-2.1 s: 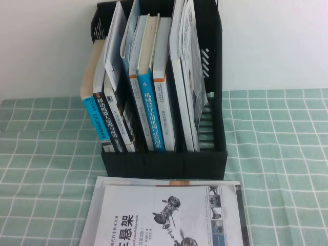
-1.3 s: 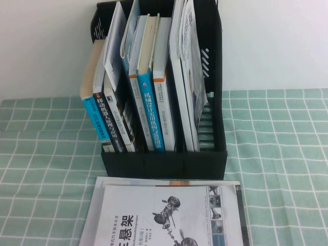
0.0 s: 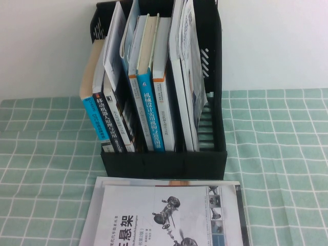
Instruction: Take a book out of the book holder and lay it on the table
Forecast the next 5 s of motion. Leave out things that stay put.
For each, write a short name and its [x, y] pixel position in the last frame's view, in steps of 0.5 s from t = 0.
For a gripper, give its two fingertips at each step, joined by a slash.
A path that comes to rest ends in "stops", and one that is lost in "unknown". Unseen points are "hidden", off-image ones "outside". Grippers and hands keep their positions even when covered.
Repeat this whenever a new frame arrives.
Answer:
robot's left gripper: outside outside [16, 37]/[16, 37] [49, 12]/[49, 12] [158, 61]/[158, 61] [177, 87]/[177, 87] [185, 72]/[185, 72] [175, 74]/[175, 74] [193, 72]/[193, 72] [186, 71]/[186, 71] [183, 66]/[183, 66]
robot's right gripper: outside outside outside outside outside outside [261, 102]/[261, 102] [200, 95]/[201, 95] [200, 90]/[200, 90] [193, 99]/[203, 85] [184, 104]/[194, 92]

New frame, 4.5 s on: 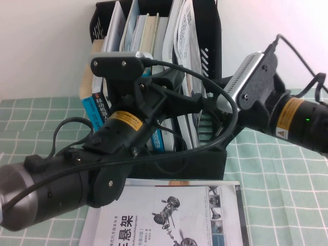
white magazine with portrait cover: [192, 73] [191, 72] [190, 72] [190, 71] [190, 71] [192, 70] [202, 67] [210, 59] [218, 50] [236, 48] [197, 100]
robot's left gripper: [186, 71]/[186, 71] [183, 66]/[183, 66] [182, 64]/[182, 64] [179, 58]/[179, 58] [179, 58]/[179, 58] [175, 37]/[175, 37] [176, 30]/[176, 30] [179, 36]/[179, 36] [179, 26]/[179, 26] [130, 43]/[130, 43] [77, 125]/[77, 125]
robot's right gripper: [193, 99]/[203, 85] [184, 104]/[194, 92] [182, 103]/[192, 91] [179, 104]/[193, 90] [185, 97]/[203, 83] [196, 92]/[210, 81] [193, 101]/[207, 93] [192, 106]/[194, 104] [205, 75]/[206, 75] outside [254, 2]/outside

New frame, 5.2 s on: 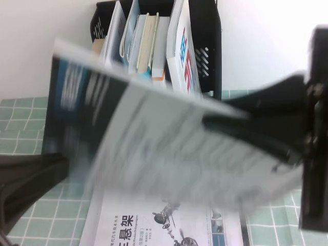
white magazine with portrait cover: [165, 134] [173, 165] [176, 178] [174, 164] [172, 166] [173, 189] [172, 220] stops
robot's left gripper: [67, 162]/[67, 162] outside [0, 207]/[0, 207] [0, 207]/[0, 207] [0, 207]/[0, 207] [0, 207]/[0, 207] [0, 207]/[0, 207] [16, 192]/[16, 193] [71, 205]/[71, 205] [73, 209]/[73, 209] [73, 209]/[73, 209]
robot's right gripper: [202, 113]/[203, 109] [167, 153]/[167, 151] [169, 148]/[169, 147] [158, 121]/[158, 119] [155, 131]/[155, 129] [144, 158]/[144, 134] [159, 71]/[160, 66] outside outside outside outside

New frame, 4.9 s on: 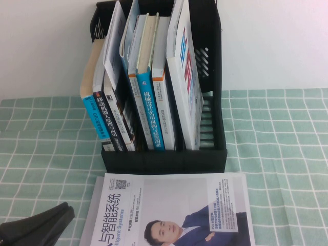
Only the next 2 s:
robot's left gripper: [73, 209]/[73, 209] [41, 220]/[41, 221] [17, 243]/[17, 243] outside outside

